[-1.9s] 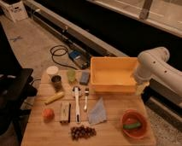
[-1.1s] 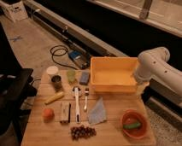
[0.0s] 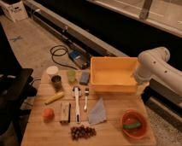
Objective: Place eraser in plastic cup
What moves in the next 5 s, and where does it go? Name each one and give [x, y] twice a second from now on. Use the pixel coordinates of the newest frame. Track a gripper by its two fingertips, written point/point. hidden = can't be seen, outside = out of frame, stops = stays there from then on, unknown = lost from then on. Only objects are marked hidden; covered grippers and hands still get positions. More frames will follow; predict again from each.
robot's right gripper: [137, 94]/[131, 77] [136, 93]/[129, 76] [124, 89]/[113, 72] [112, 90]/[97, 76] [110, 88]/[94, 76] [92, 88]/[74, 80] [80, 94]/[61, 88] [79, 98]/[60, 92] [76, 101]/[57, 97] [73, 108]/[56, 103] [71, 111]/[53, 107]

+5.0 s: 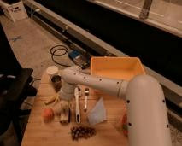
wooden board eraser: [65, 113] [65, 113] [65, 113] [65, 113] [65, 112] [70, 104] [77, 86] [82, 73] [82, 73] [79, 71] [75, 65]
robot's right gripper: [71, 111]/[53, 107] [75, 112]/[58, 107] [73, 113]/[57, 107] [69, 112]/[56, 108] [64, 111]/[62, 110] [70, 103]/[69, 102] [78, 84]/[77, 84] [83, 72]/[82, 71] [84, 74]/[83, 73] [79, 66]/[78, 66] [75, 64]/[74, 63]

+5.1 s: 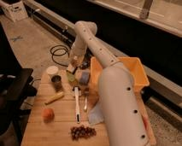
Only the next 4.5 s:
wooden board eraser: [74, 64] [71, 67] [71, 67] [70, 67] [69, 69] [69, 70] [69, 70] [69, 70] [70, 68] hidden
green plastic cup: [71, 77] [71, 77] [71, 77] [71, 77] [71, 77] [71, 77] [71, 77] [71, 77] [72, 76] [74, 72]
robot's right gripper: [74, 64]/[73, 64] [72, 66]/[71, 65] [71, 65]/[70, 65] [70, 67]/[69, 66] [69, 68]/[68, 68] [69, 69]/[68, 68] [72, 71]/[66, 68] [76, 72]/[62, 65] [76, 72]/[62, 66] [78, 74]/[65, 67]

